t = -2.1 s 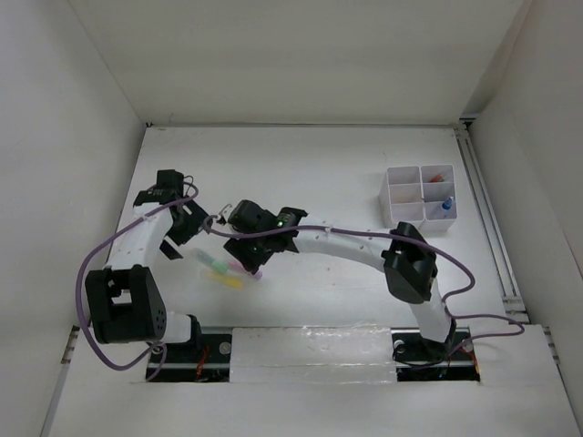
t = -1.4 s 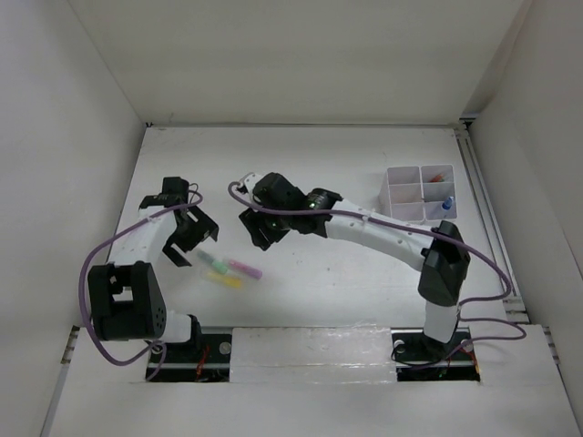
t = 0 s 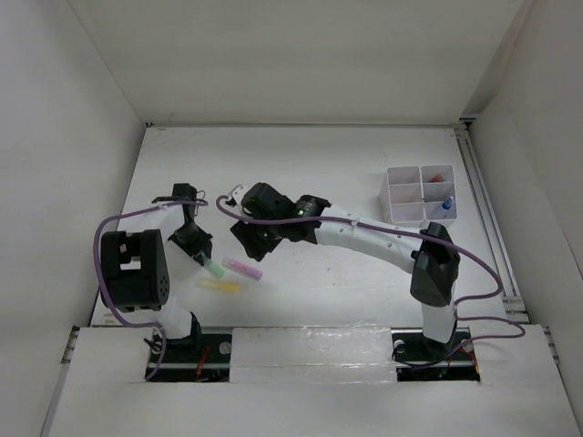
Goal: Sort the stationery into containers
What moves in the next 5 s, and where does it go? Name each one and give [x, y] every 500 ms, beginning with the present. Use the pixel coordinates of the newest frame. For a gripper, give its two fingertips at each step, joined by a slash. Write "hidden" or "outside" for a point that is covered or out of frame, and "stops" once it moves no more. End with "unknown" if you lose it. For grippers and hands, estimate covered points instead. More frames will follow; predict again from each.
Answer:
green highlighter: [209, 264] [211, 231] [226, 183] [242, 166] [245, 169] [247, 171] [308, 176] [397, 184] [403, 196] [408, 209] [407, 216]
robot's left gripper: [205, 261]/[207, 259] [201, 227]/[205, 223] [230, 170]/[234, 167] [241, 163]/[245, 160] [245, 164]/[248, 161] [244, 164]/[250, 158] [228, 155]/[250, 135] [227, 166]/[250, 147] [229, 170]/[252, 150] [230, 175]/[253, 155] [230, 175]/[253, 156]
robot's right gripper: [249, 255]/[261, 241] [249, 246]/[262, 233] [239, 212]/[254, 203] [249, 181]/[269, 176] [240, 175]/[257, 170] [243, 173]/[247, 171] [292, 178]/[297, 179] [396, 187]/[401, 190] [402, 214]/[406, 219] [399, 221]/[402, 226] [397, 214]/[400, 219]

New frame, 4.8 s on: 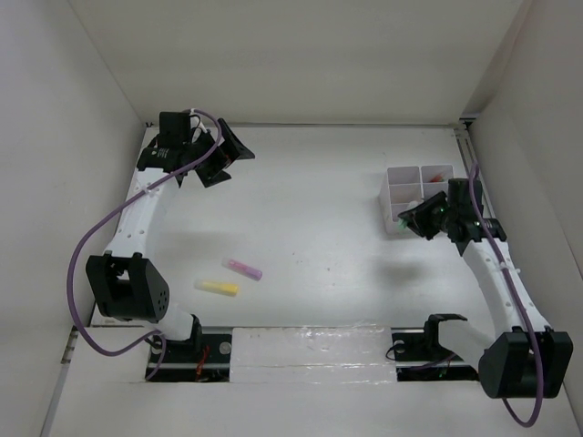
robot's left gripper: [230, 175]/[253, 155] [230, 175]/[253, 156] [230, 175]/[253, 156] [230, 175]/[253, 156] [230, 177]/[254, 158] [230, 178]/[254, 159] [221, 218]/[246, 197] [213, 248]/[236, 222] [230, 259]/[252, 232] [238, 276]/[259, 250] [229, 271]/[248, 245]
robot's right gripper: [400, 216]/[403, 220] [397, 218]/[399, 223] [397, 218]/[399, 223] [400, 217]/[402, 223] [397, 215]/[400, 223] [394, 201]/[400, 218] [340, 160]/[358, 167] [285, 211]/[305, 197] [292, 225]/[311, 209] [310, 218]/[331, 203] [314, 217]/[335, 203]

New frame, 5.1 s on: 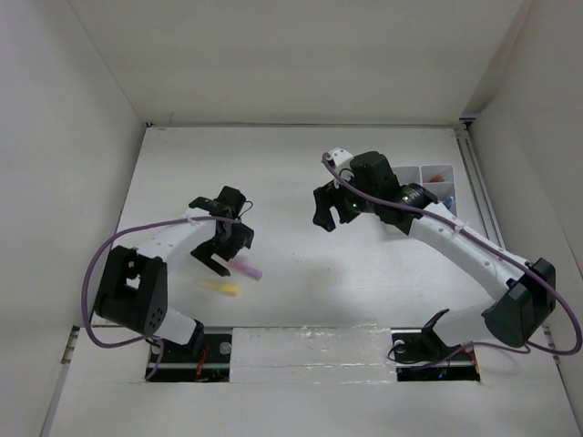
pink highlighter: [242, 269] [242, 268] [244, 266] [255, 250] [274, 213] [283, 200] [284, 202] [309, 193] [370, 196] [403, 213] [401, 215]
robot's left gripper: [228, 273]/[247, 248] [225, 272]/[241, 252] [232, 265]/[236, 260] [245, 247]/[250, 243] [270, 196]/[275, 193] [279, 187]/[284, 184] [279, 191]/[284, 188] [262, 173]/[289, 156] [252, 181]/[280, 165] [253, 185]/[282, 171] [254, 186]/[282, 172]
robot's right gripper: [313, 221]/[333, 206] [303, 233]/[321, 216] [299, 227]/[317, 210] [301, 219]/[316, 205] [289, 215]/[305, 206] [281, 209]/[297, 205] [277, 207]/[279, 207] [290, 200]/[294, 201] [359, 194]/[363, 199] [399, 214]/[401, 220] [391, 213]/[392, 218]

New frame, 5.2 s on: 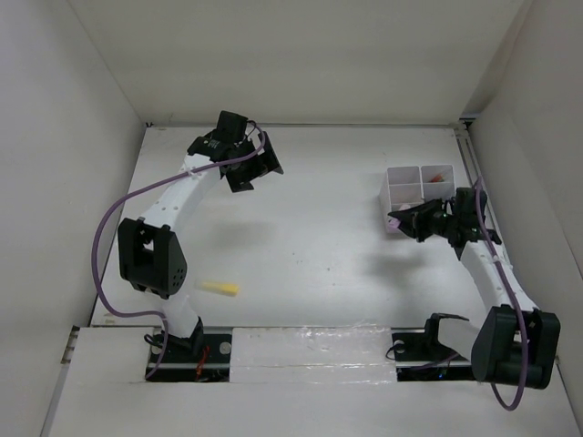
robot's left gripper: [254, 186]/[282, 172] [245, 189]/[273, 173] [245, 190]/[273, 174] [245, 190]/[273, 174] [245, 191]/[273, 176] [245, 191]/[273, 176] [246, 191]/[274, 176] [234, 190]/[261, 173] [216, 216]/[243, 195] [194, 258]/[217, 230] [198, 288]/[215, 257]
robot's right gripper: [389, 214]/[389, 219] [393, 214]/[393, 219] [397, 216]/[397, 221] [398, 214]/[399, 220] [399, 212]/[400, 219] [399, 210]/[399, 220] [399, 204]/[399, 222] [392, 165]/[398, 190] [339, 158]/[362, 169] [280, 228]/[302, 209] [279, 237]/[299, 217]

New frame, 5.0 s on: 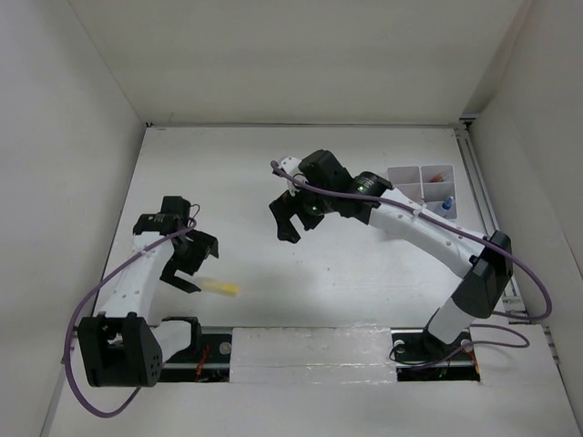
yellow highlighter: [217, 287] [217, 287] [217, 286] [223, 277] [227, 268] [256, 205] [264, 201] [264, 202] [266, 202] [323, 189] [379, 199]
robot's left gripper: [198, 288]/[215, 257] [198, 285]/[212, 256] [205, 293]/[216, 268] [214, 281]/[216, 274] [219, 266]/[221, 261] [251, 199]/[255, 195] [260, 194]/[264, 190] [260, 196]/[265, 192] [251, 200]/[270, 185] [227, 154]/[253, 134] [228, 188]/[255, 170]
robot's right gripper: [279, 237]/[299, 216] [280, 237]/[299, 214] [282, 237]/[299, 214] [285, 238]/[301, 214] [292, 228]/[309, 207] [286, 202]/[305, 193] [271, 201]/[288, 197] [257, 215]/[266, 213] [261, 213]/[265, 213] [317, 194]/[320, 198] [377, 203]/[378, 209]

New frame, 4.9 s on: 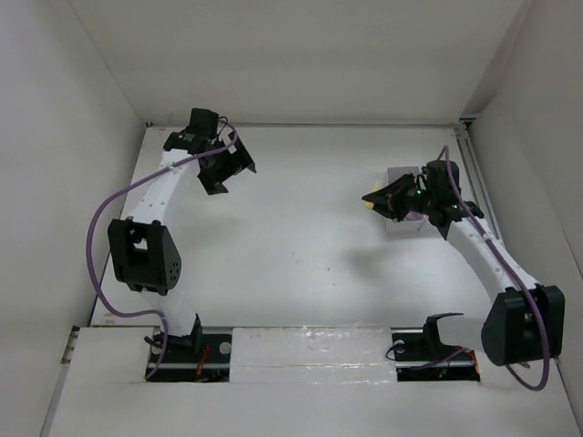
yellow highlighter: [373, 196] [396, 211] [397, 209] [405, 214] [407, 225] [408, 223] [410, 220] [406, 219] stops
robot's left gripper: [228, 189]/[255, 171] [230, 188]/[257, 170] [233, 189]/[260, 172] [236, 191]/[262, 174] [240, 195]/[266, 178] [241, 197]/[267, 180] [241, 197]/[267, 180] [242, 197]/[267, 180] [243, 197]/[268, 181] [244, 197]/[269, 180] [235, 169]/[262, 153]
robot's right gripper: [363, 198]/[365, 203] [386, 213]/[387, 219] [388, 210]/[388, 216] [397, 212]/[397, 218] [397, 225]/[397, 231] [399, 221]/[399, 227] [401, 219]/[401, 225] [402, 210]/[402, 224] [405, 197]/[405, 215] [405, 186]/[404, 206] [399, 128]/[412, 149]

